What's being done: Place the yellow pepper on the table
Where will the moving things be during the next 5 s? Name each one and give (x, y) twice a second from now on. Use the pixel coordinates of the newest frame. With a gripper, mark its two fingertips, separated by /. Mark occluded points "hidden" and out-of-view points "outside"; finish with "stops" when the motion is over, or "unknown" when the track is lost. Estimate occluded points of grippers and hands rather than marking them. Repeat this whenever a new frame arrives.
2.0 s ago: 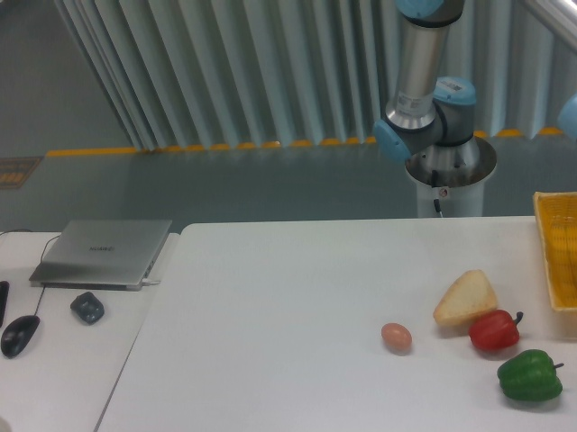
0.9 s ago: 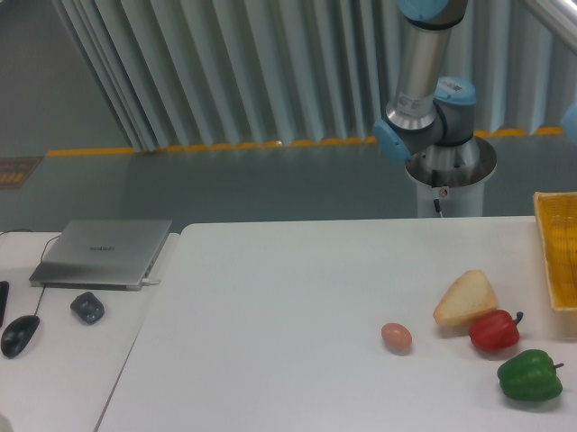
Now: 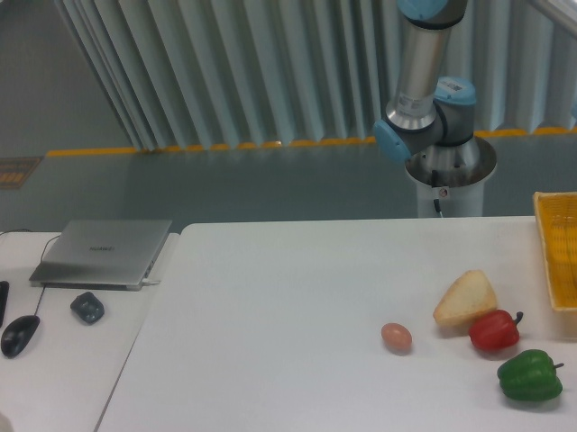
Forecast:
yellow bell pepper: hidden hidden hidden (503, 293) (470, 321) (445, 348) (445, 356) (452, 363) (456, 368) stops
gripper: outside outside (568, 265)/(556, 248) (509, 298)/(494, 283) (480, 322)/(462, 310) (452, 351)/(434, 339) (455, 357)/(436, 345) (482, 359)/(439, 334) (511, 345)/(471, 316) (542, 325)/(510, 290) (574, 299)/(546, 262)

